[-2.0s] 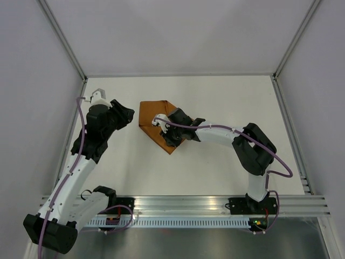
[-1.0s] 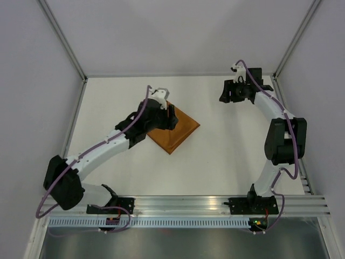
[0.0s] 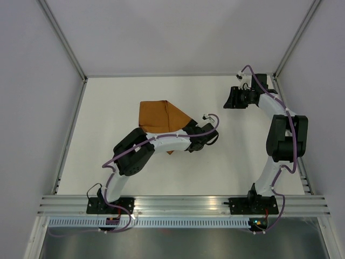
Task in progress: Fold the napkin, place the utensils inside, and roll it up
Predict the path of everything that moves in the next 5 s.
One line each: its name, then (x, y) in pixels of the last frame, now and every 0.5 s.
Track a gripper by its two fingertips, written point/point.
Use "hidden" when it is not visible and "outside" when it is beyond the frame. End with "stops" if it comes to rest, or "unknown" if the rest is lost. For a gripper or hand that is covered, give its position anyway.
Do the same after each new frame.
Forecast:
brown cloth napkin: (166, 124) (166, 124) (166, 124) (166, 124) (169, 125) (174, 126) (180, 128) (183, 140) (182, 147) stops
robot's left gripper: (182, 132)/(189, 139) (182, 134)/(188, 139) (181, 132)/(187, 137) (183, 132)/(187, 135) (184, 131)/(188, 134) (185, 132)/(185, 132) (197, 141)/(197, 141) (200, 158)/(200, 158) (196, 162)/(196, 162) stops
robot's right gripper: (224, 107)/(230, 107) (224, 108)/(229, 108) (225, 108)/(229, 108) (225, 108)/(228, 109) (225, 110)/(227, 110) (225, 109)/(226, 110) (226, 112)/(228, 112) (225, 135)/(227, 130) (215, 161)/(214, 147) (205, 165)/(202, 150) (200, 165)/(197, 152)

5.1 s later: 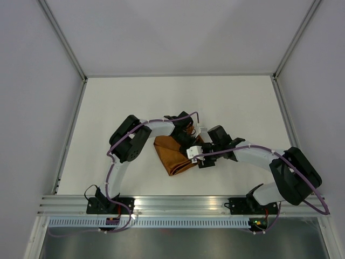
brown cloth napkin: (181, 149) (180, 149) (179, 145) (182, 141) (183, 139) (185, 138) stops
robot's left gripper: (196, 164)/(196, 164) (196, 164)/(196, 164) (192, 161)/(194, 162) (184, 153)/(188, 154) (175, 145)/(181, 147) (179, 136)/(188, 143) (181, 144)/(190, 155) (183, 152)/(189, 164) (184, 155)/(187, 166) (185, 158)/(188, 167) (185, 153)/(189, 163)
robot's right gripper: (199, 164)/(197, 152) (199, 161)/(198, 159) (197, 159)/(197, 159) (197, 157)/(197, 157) (197, 155)/(197, 155) (197, 155)/(197, 155) (198, 157)/(198, 157) (198, 158)/(198, 158) (198, 157)/(198, 157) (198, 156)/(198, 156) (196, 154)/(196, 154)

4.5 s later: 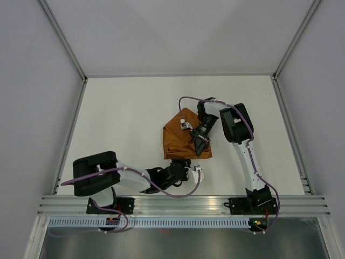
robot's left gripper: (185, 158)/(188, 167) (185, 152)/(189, 163) (187, 149)/(190, 157) (186, 146)/(189, 158) (187, 154)/(189, 163) (189, 150)/(191, 159) (193, 152)/(194, 157) (194, 152)/(195, 156) (196, 153)/(197, 155) (197, 153)/(197, 154) (198, 156)/(198, 158)
robot's right gripper: (197, 156)/(197, 156) (196, 154)/(196, 154) (196, 154)/(196, 154) (196, 154)/(196, 154) (196, 154)/(196, 154) (196, 154)/(196, 154) (196, 154)/(196, 154) (196, 153)/(196, 153) (198, 152)/(198, 152) (200, 132)/(203, 130) (230, 108)/(235, 106)

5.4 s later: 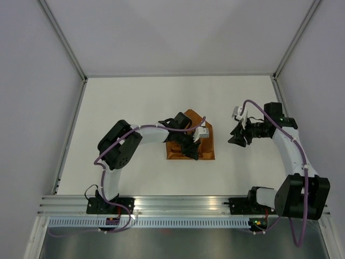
brown cloth napkin: (190, 138) (190, 139) (190, 139) (190, 139) (190, 140) (190, 139) (190, 137) (194, 134) (196, 133) (199, 136) (200, 137)
robot's left gripper: (197, 158)/(197, 159) (197, 159)/(198, 160) (197, 159)/(197, 160) (197, 159)/(197, 161) (197, 160)/(197, 161) (196, 158)/(196, 159) (189, 151)/(190, 152) (182, 133)/(184, 135) (189, 136)/(193, 143) (193, 147)/(195, 155) (197, 149)/(198, 158)
robot's right gripper: (228, 140)/(230, 133) (211, 162)/(211, 154) (200, 164)/(200, 157) (199, 162)/(199, 155) (198, 162)/(198, 156) (197, 159)/(197, 159) (199, 155)/(199, 155) (201, 151)/(201, 151) (203, 150)/(203, 150) (205, 154)/(205, 154) (205, 155)/(205, 155)

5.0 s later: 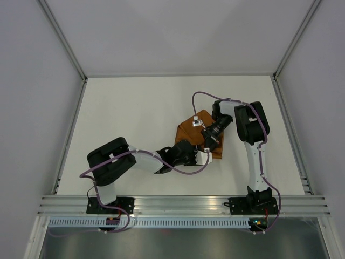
brown cloth napkin: (200, 137) (203, 137) (202, 141) (198, 148) (197, 148) (195, 148) (194, 147) (193, 145) (194, 141) (199, 141) (205, 145)
robot's left gripper: (197, 150)/(198, 157) (200, 153)/(200, 155) (203, 158)/(203, 159) (201, 164)/(201, 164) (199, 163)/(199, 163) (199, 163)/(199, 163) (199, 163)/(199, 163) (197, 162)/(198, 162) (196, 154)/(197, 154) (193, 138)/(194, 139) (195, 145)/(198, 149)
robot's right gripper: (205, 155)/(205, 155) (206, 155)/(206, 155) (211, 128)/(213, 125) (222, 122)/(224, 117) (212, 163)/(212, 155) (205, 168)/(204, 159) (201, 165)/(201, 158) (200, 161)/(200, 161) (199, 155)/(199, 154) (200, 152)/(200, 152) (205, 159)/(205, 158)

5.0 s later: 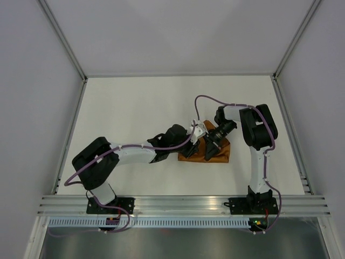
robot's left gripper: (196, 146)/(198, 150) (196, 154)/(197, 159) (201, 158)/(202, 164) (204, 160)/(204, 161) (206, 160)/(206, 160) (206, 160)/(206, 160) (207, 160)/(207, 160) (208, 161)/(208, 161) (209, 161)/(209, 161) (210, 161)/(210, 161) (206, 165)/(206, 165)
robot's right gripper: (205, 159)/(205, 159) (206, 160)/(206, 160) (207, 160)/(207, 160) (207, 160)/(207, 160) (212, 139)/(214, 136) (231, 134)/(236, 131) (228, 143)/(233, 140) (229, 145)/(233, 144) (231, 146)/(232, 146) (229, 142)/(229, 142) (227, 129)/(232, 128)

